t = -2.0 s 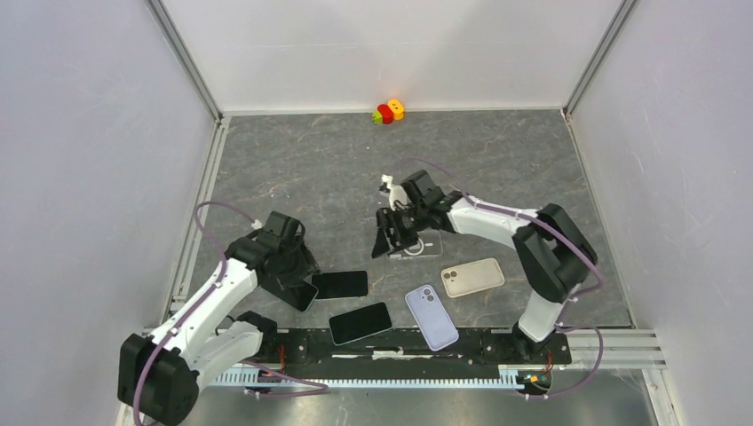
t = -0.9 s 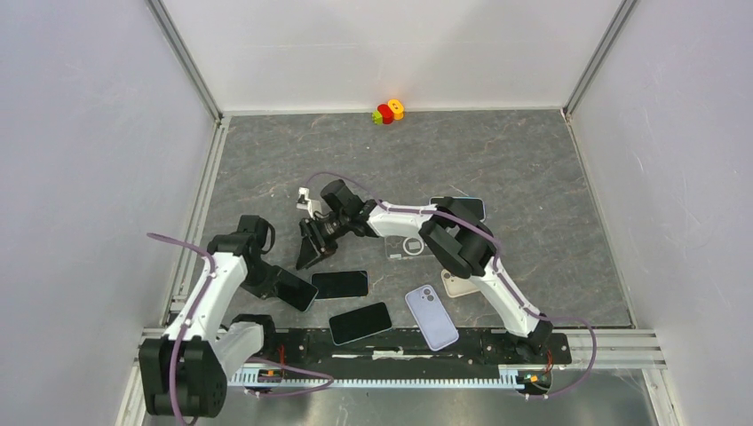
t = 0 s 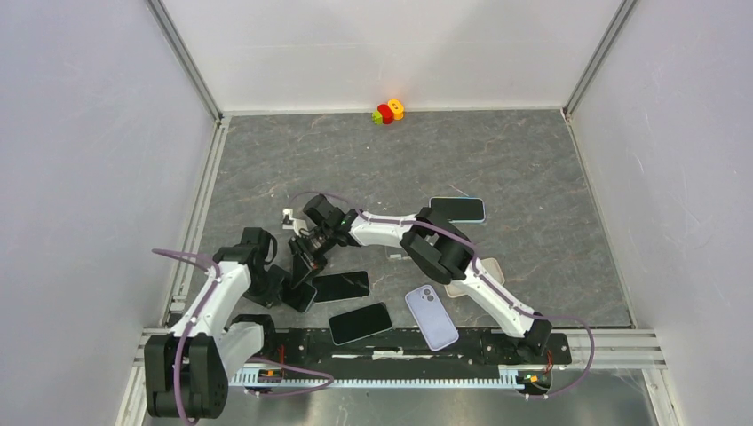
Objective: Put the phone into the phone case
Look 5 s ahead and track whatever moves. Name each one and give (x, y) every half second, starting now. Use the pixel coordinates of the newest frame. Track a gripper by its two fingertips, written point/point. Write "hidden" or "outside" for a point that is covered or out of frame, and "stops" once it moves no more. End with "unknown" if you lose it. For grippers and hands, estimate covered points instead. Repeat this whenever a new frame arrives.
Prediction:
black phone: (289, 288) (313, 237) (352, 168) (377, 128) (383, 118) (379, 144) (368, 198) (363, 224) (366, 229) (389, 223) (416, 226)
robot's left gripper: (277, 302)/(277, 302) (284, 284)/(287, 276) (303, 208)/(312, 190) (368, 143)/(371, 133) (388, 141)/(388, 140) (381, 160)/(382, 160) (351, 216)/(351, 217) (346, 235)/(346, 236) (342, 223)/(348, 255) (323, 197)/(347, 222) (332, 217)/(359, 217)
robot's right gripper: (292, 287)/(295, 286) (306, 264)/(306, 264) (370, 149)/(370, 149) (384, 132)/(384, 132) (387, 125)/(387, 125) (407, 133)/(417, 132) (417, 174)/(423, 156) (380, 224)/(379, 212) (378, 223)/(378, 223) (402, 220)/(402, 220) (430, 224)/(430, 224)

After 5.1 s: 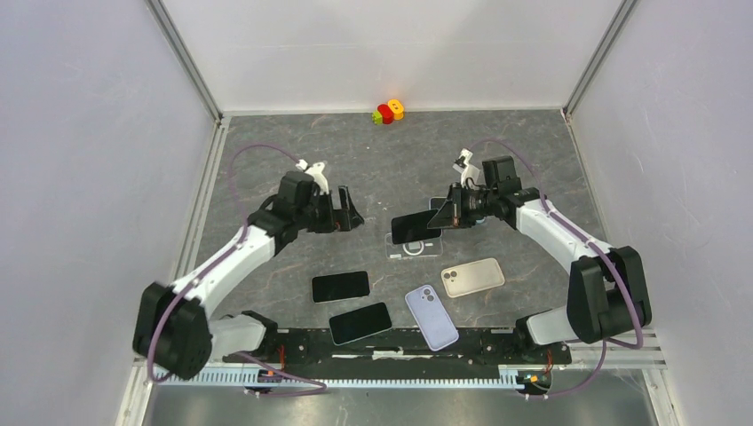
black phone: (419, 226) (418, 232) (418, 238) (414, 240) (409, 241) (401, 244) (389, 250) stops
clear phone case: (413, 245) (413, 245) (413, 245) (413, 248) (410, 248) (402, 246) (390, 251) stops
robot's left gripper: (336, 222)/(362, 220) (364, 242)/(380, 234) (377, 244)/(390, 237) (385, 243)/(395, 239) (382, 248)/(390, 243) (376, 251)/(381, 249) (364, 240)/(376, 236) (379, 249)/(387, 248) (379, 257)/(382, 256) (378, 259)/(380, 258) (382, 256)/(386, 254)
robot's right gripper: (430, 225)/(430, 225) (429, 230)/(429, 230) (429, 237)/(429, 237) (428, 239)/(428, 239) (425, 241)/(425, 241) (418, 243)/(418, 243) (406, 250)/(406, 250) (403, 252)/(407, 253) (399, 252)/(412, 251) (402, 250)/(416, 246) (409, 249)/(415, 246)

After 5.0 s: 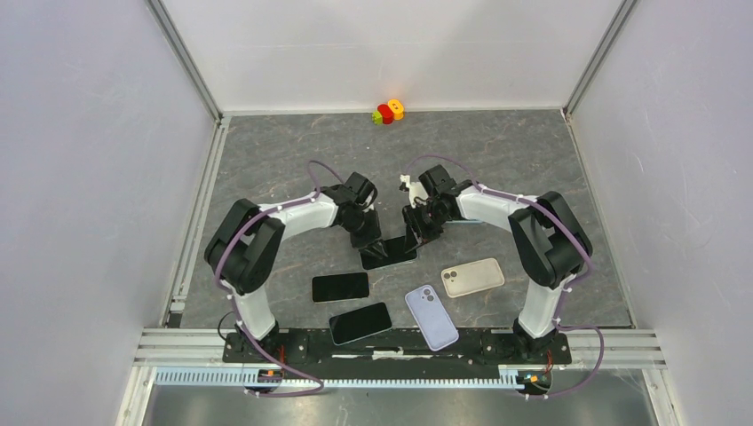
robot's left gripper: (382, 255)/(386, 254) (389, 253)/(392, 252) (388, 253)/(390, 252) (388, 253)/(389, 253) (389, 253)/(392, 252) (404, 252)/(407, 251) (410, 256)/(413, 255) (409, 255)/(414, 254) (402, 248)/(406, 247) stops
robot's right gripper: (409, 249)/(415, 247) (407, 250)/(416, 246) (410, 249)/(422, 245) (425, 241)/(430, 239) (428, 254)/(434, 253) (426, 259)/(431, 259) (427, 260)/(428, 260) (420, 258)/(429, 257) (420, 233)/(429, 231) (417, 235)/(422, 234) (419, 239)/(422, 238)

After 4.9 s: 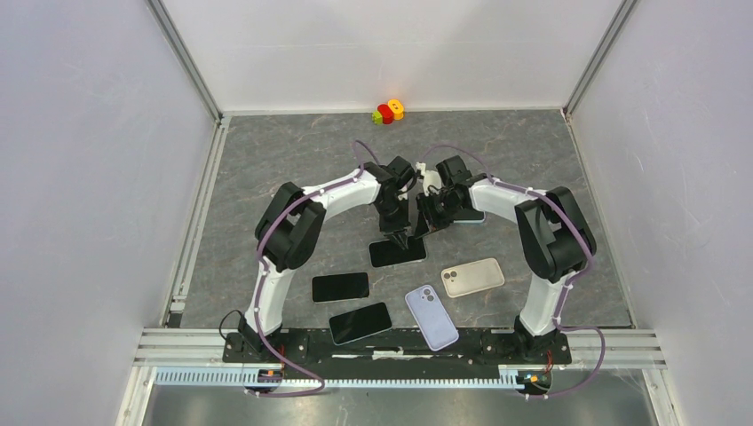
robot's left gripper: (405, 247)/(405, 246) (402, 247)/(410, 246) (377, 267)/(389, 259) (385, 248)/(394, 238) (375, 235)/(386, 226) (373, 276)/(384, 266) (385, 248)/(396, 238) (385, 230)/(394, 224) (412, 253)/(415, 252) (413, 260)/(415, 260) (415, 263)/(416, 263)
robot's right gripper: (419, 239)/(422, 238) (416, 236)/(421, 234) (406, 225)/(417, 222) (408, 239)/(415, 238) (410, 247)/(418, 247) (410, 247)/(419, 247) (411, 247)/(420, 247) (414, 247)/(424, 248) (425, 263)/(431, 263) (425, 264)/(427, 265) (426, 267)/(426, 267)

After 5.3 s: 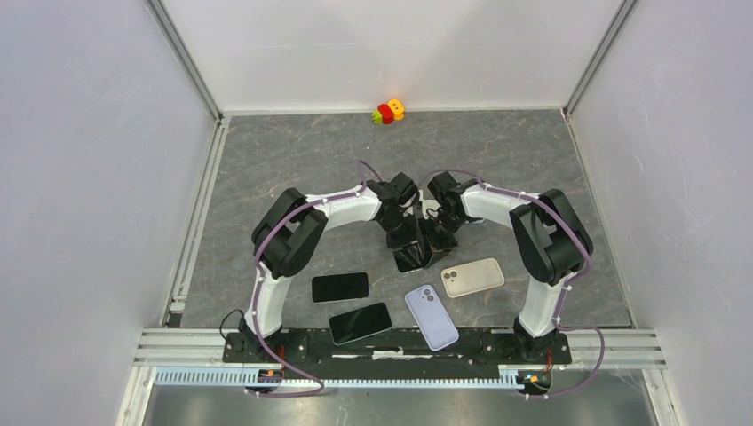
black phone: (404, 246) (404, 246) (404, 246) (397, 239) (386, 227) hidden (366, 202) stops
clear phone case: (404, 246) (404, 246) (404, 246) (397, 239) (386, 227) hidden (366, 202) stops
lavender phone case: (432, 317) (432, 317) (432, 317) (432, 317) (432, 317) (432, 317) (432, 317) (432, 317) (432, 317) (432, 313) (425, 285)
robot's left gripper: (415, 264)/(419, 262) (386, 244)/(395, 238) (375, 259)/(386, 252) (375, 256)/(386, 249) (371, 258)/(383, 252) (407, 270)/(420, 273) (412, 280)/(423, 285) (418, 287)/(418, 287) (399, 283)/(415, 290) (413, 290)/(415, 291) (396, 278)/(396, 278)
robot's right gripper: (428, 268)/(428, 268) (423, 265)/(430, 263) (416, 266)/(427, 268) (412, 272)/(421, 276) (383, 224)/(392, 229) (425, 212)/(439, 215) (453, 235)/(471, 236) (455, 243)/(473, 244) stops

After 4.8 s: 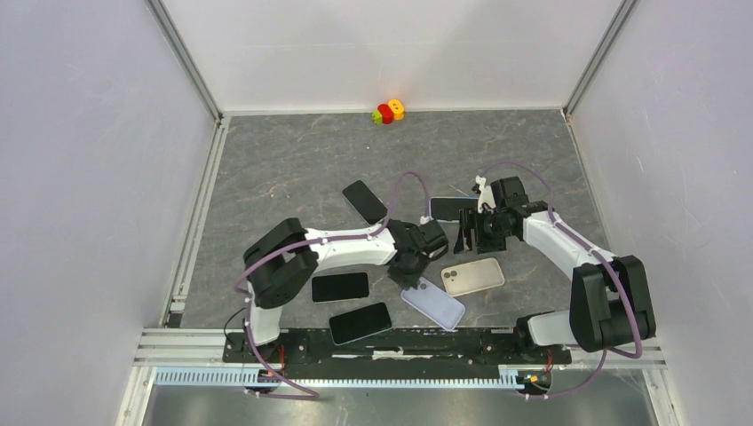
lavender phone case: (433, 304) (407, 242) (397, 246) stops
black phone with silver edge: (340, 286) (340, 286) (340, 286) (340, 286) (340, 286) (341, 286) (345, 285) (348, 283) (352, 280) (351, 278) (354, 249)
robot's left gripper: (406, 286)/(406, 286) (376, 241)/(376, 241) (363, 250)/(375, 248) (343, 250)/(369, 244) (307, 281)/(330, 268) (304, 295)/(324, 279) (319, 290)/(339, 275) (321, 286)/(338, 272) (338, 280)/(347, 272) (341, 282)/(343, 280) (344, 252)/(345, 252)
robot's right gripper: (455, 250)/(476, 250) (454, 244)/(476, 244) (454, 244)/(475, 244) (439, 251)/(459, 249) (397, 273)/(415, 269) (375, 285)/(391, 283) (360, 288)/(376, 287) (361, 287)/(377, 288) (359, 288)/(374, 288) (358, 285)/(373, 284) (378, 247)/(394, 246)

